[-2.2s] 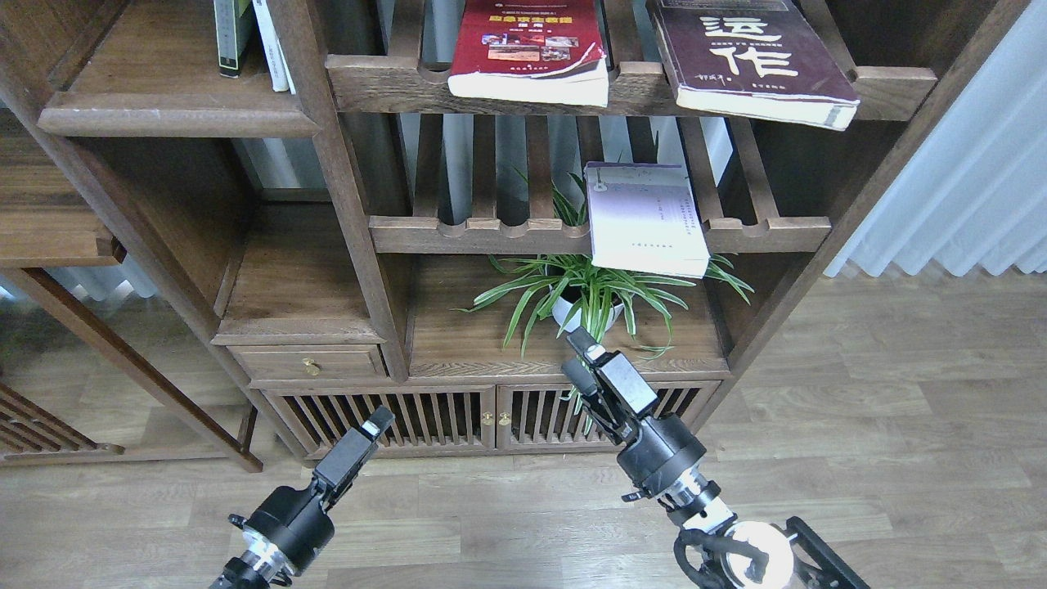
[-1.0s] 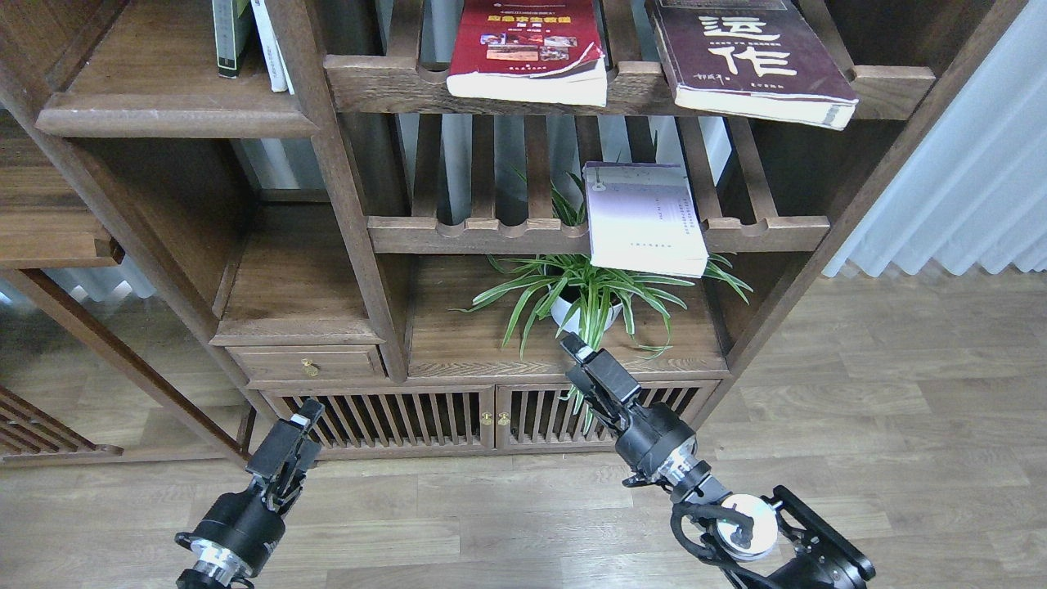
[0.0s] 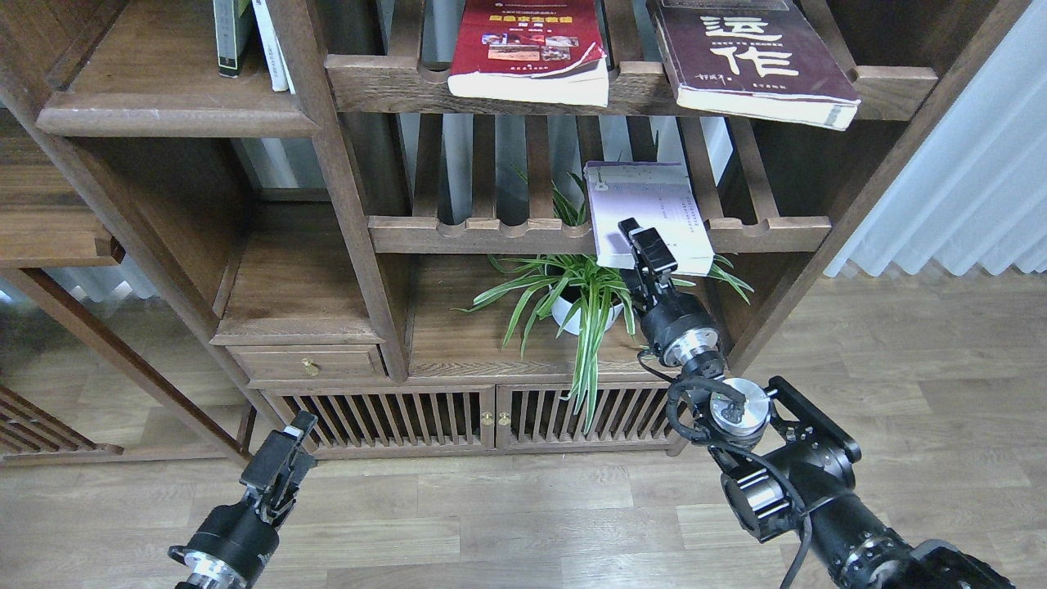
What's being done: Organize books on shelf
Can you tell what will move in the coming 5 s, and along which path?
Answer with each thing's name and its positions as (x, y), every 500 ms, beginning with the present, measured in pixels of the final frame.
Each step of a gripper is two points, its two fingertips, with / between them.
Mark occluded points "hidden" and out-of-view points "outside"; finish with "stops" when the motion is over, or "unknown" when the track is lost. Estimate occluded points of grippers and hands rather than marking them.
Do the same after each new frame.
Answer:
pale lavender book: (646, 216) (627, 248) (598, 295) (572, 358) (519, 430) (474, 494) (455, 535) (447, 545) (336, 497) (135, 318) (45, 120)
robot's left gripper: (287, 417)/(352, 448) (289, 421)/(353, 452) (307, 437)/(368, 471) (306, 453)/(367, 482) (332, 483)/(385, 517) (359, 488)/(410, 524) (412, 528)/(438, 550) (431, 544)/(435, 547) (265, 475)/(266, 475) (44, 252)/(45, 252) outside
robot's right gripper: (647, 235)/(606, 249) (651, 233)/(648, 234) (621, 256)/(617, 257) (578, 405)/(575, 407) (514, 480)/(511, 482) (493, 525)/(490, 528) (479, 563)/(476, 566) (479, 567)/(471, 575) (502, 564)/outside (514, 576)/outside (516, 575)/outside

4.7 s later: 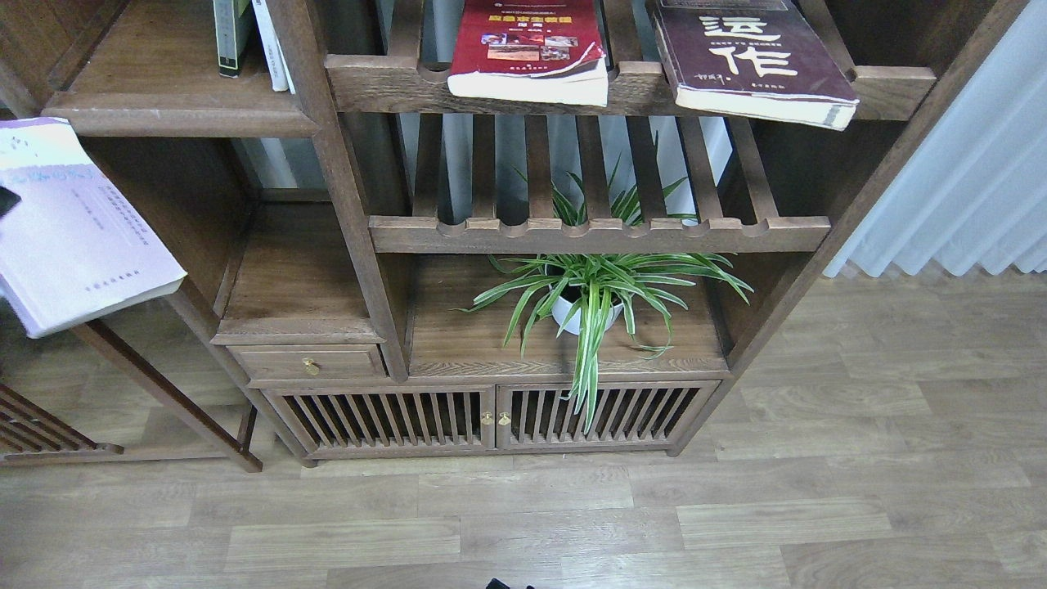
pale lavender book: (70, 226) (27, 42) (30, 17) hidden hidden hidden hidden hidden hidden hidden (141, 0)
robot's left gripper: (7, 160)/(7, 161) outside outside outside outside outside outside outside outside outside outside
robot's right gripper: (515, 578)/outside (516, 574)/outside (516, 571)/outside (520, 559)/outside (517, 555)/outside (518, 556)/outside (518, 557)/outside (517, 555)/outside (517, 554)/outside (555, 474)/(503, 517) (564, 468)/(510, 508)

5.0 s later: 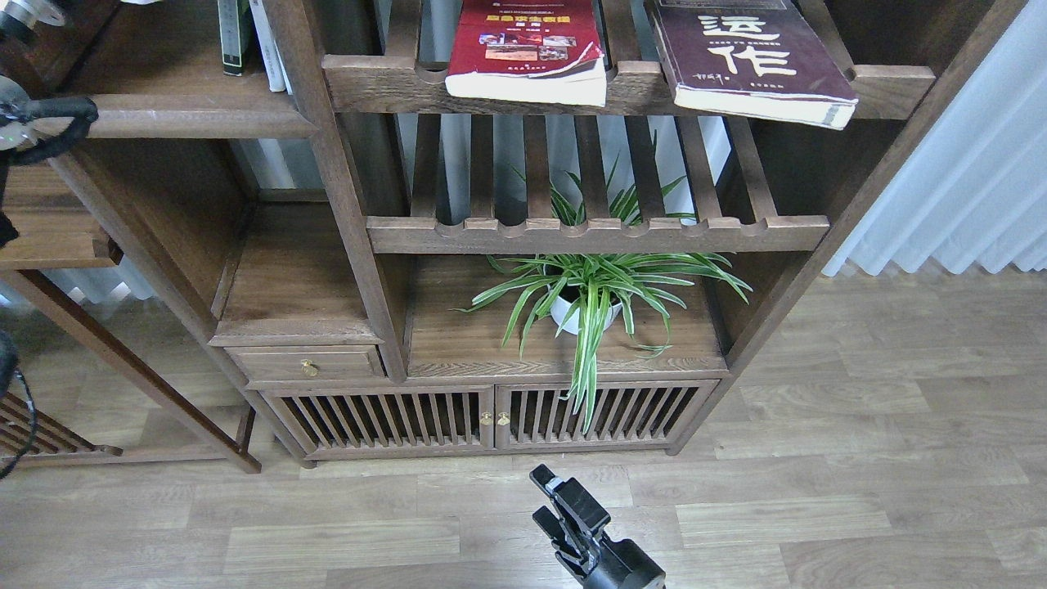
pale lavender book: (141, 0) (174, 3) (184, 28) (193, 35) stops
maroon book with large white characters: (751, 52) (751, 52) (751, 52) (751, 52) (751, 52) (751, 52) (751, 52) (751, 52) (751, 52) (750, 50) (755, 102)
robot's left gripper: outside outside outside outside (13, 66)/(115, 132) outside/(63, 168) outside/(62, 167) outside/(55, 163) outside/(53, 162) outside/(49, 160) outside/(53, 172)
robot's right gripper: (564, 468)/(510, 508) (564, 469)/(511, 508) (571, 470)/(517, 507) (625, 392)/(565, 412) (647, 285)/(584, 298) (747, 162)/(674, 171) (782, 103)/(705, 109) (796, 84)/(742, 83) (800, 71)/(748, 70) (781, 65)/(761, 65) (747, 176)/(745, 176)

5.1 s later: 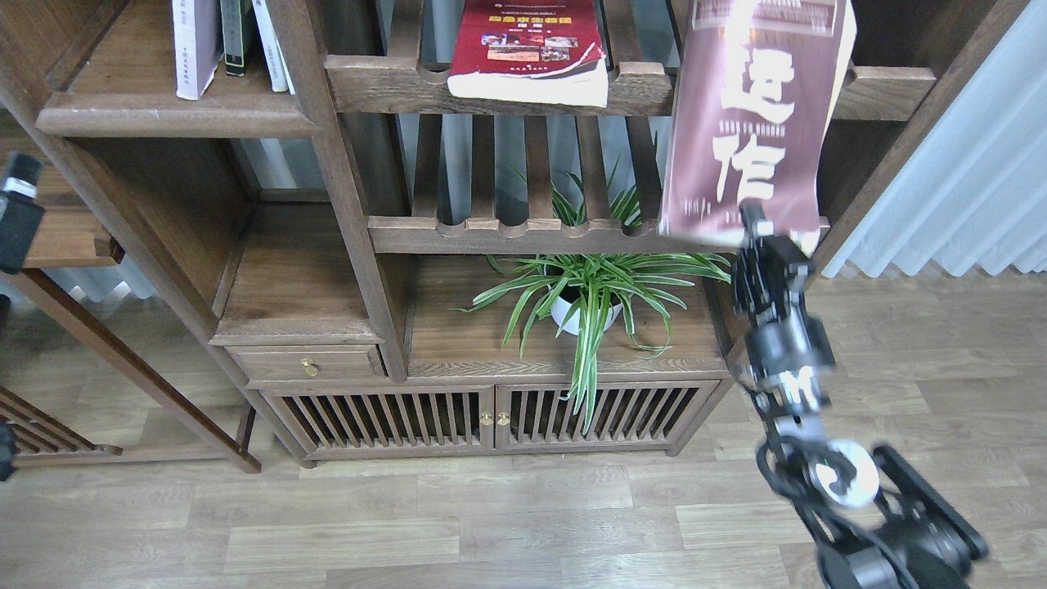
maroon book with large white characters: (756, 115) (711, 279) (554, 470) (512, 512) (492, 524) (496, 535) (499, 540) (493, 510) (488, 469) (482, 428) (421, 379)
robot's left gripper: outside/(74, 190) (135, 310)/(210, 347) (250, 442)/(314, 474) (328, 530)/(384, 566) (359, 529)/(414, 564) (397, 516)/(447, 546) (410, 515)/(450, 539) (406, 507)/(446, 532) (383, 477)/(429, 506) (169, 356)/(227, 387) (173, 335)/(233, 369)
robot's right gripper: (747, 231)/(745, 231) (692, 354)/(690, 355) (554, 502)/(552, 503) (499, 557)/(497, 558) (484, 576)/(482, 577) (488, 585)/(486, 587) (490, 587)/outside outside (472, 583)/(471, 584) (481, 434)/(480, 436) (423, 420)/(422, 422)

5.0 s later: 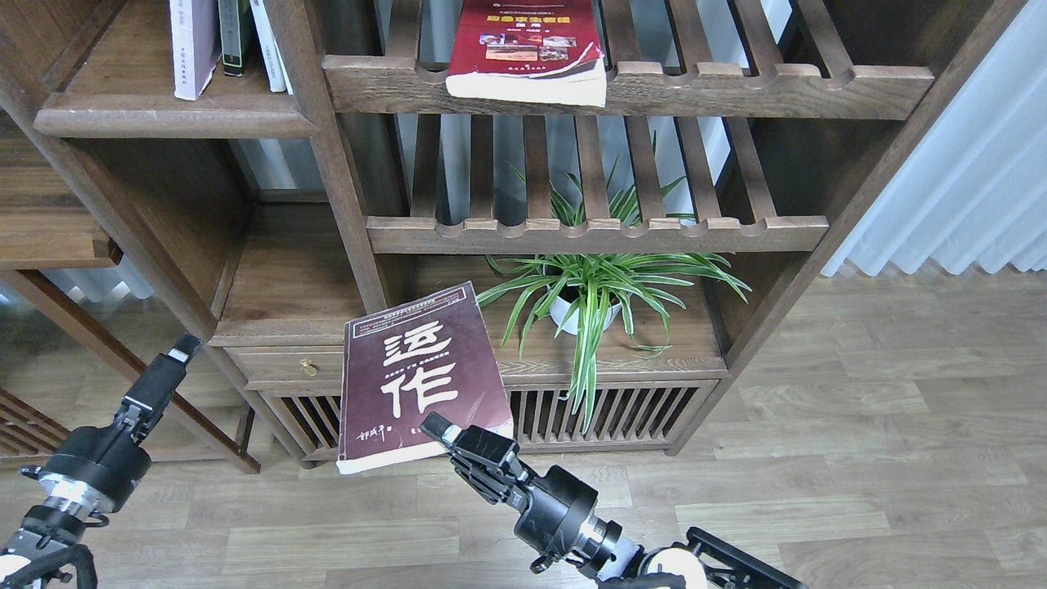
maroon book with large white characters: (422, 378) (410, 390) (408, 397) (413, 401) (351, 399) (176, 272) (85, 119) (81, 22) (84, 0) (98, 0) hidden
robot's left gripper: (170, 335)/(231, 369) (261, 352)/(318, 385) (336, 376)/(386, 402) (369, 384)/(386, 394) (291, 369)/(296, 371) (134, 240)/(141, 244) outside outside outside outside outside
robot's right gripper: (424, 419)/(422, 421) (412, 434)/(411, 436) (406, 443)/(404, 445) (406, 447)/(404, 449) (429, 430)/(410, 454) (440, 432)/(405, 479) (446, 433)/(408, 485) stops

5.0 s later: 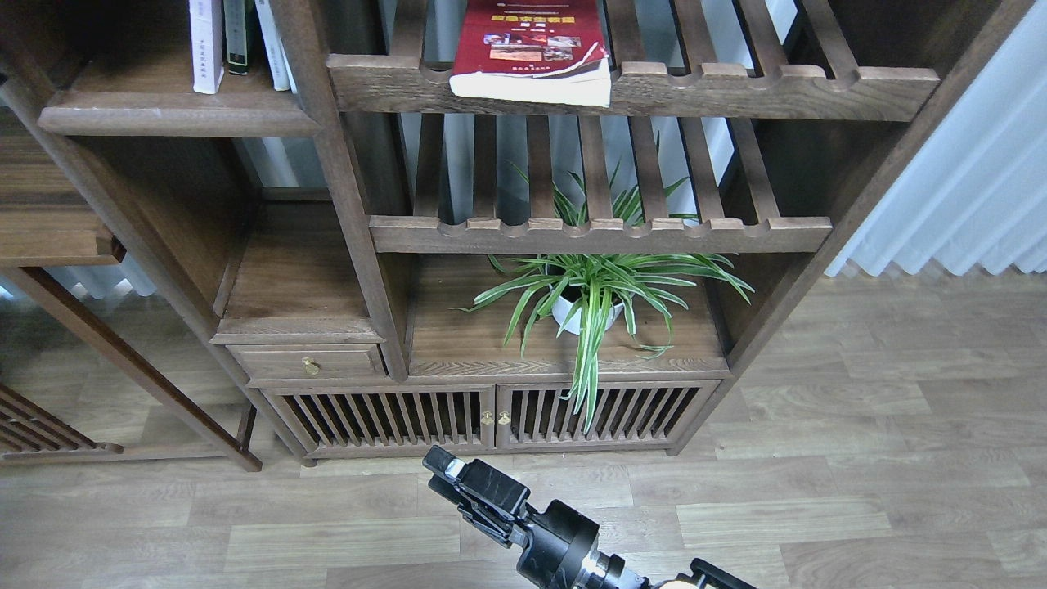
maroon book with large white characters: hidden hidden (144, 8) (131, 25) stops
red book with cover photos: (528, 38) (528, 38) (528, 38) (528, 38) (528, 38) (528, 38) (528, 38) (528, 38) (527, 33) (458, 52) (446, 222)
robot's left gripper: outside outside outside outside outside/(140, 19) outside/(102, 167) outside/(86, 180) outside/(84, 182) outside/(83, 181) outside/(86, 186) (152, 202)/(232, 233)
robot's right gripper: (447, 436)/(408, 488) (449, 442)/(410, 494) (454, 448)/(415, 499) (526, 359)/(482, 394) (549, 302)/(501, 333) (549, 170)/(491, 207) (535, 100)/(471, 145) (553, 51)/(487, 94) (542, 48)/(538, 50) (465, 122)/(465, 122) (490, 278)/(490, 279)

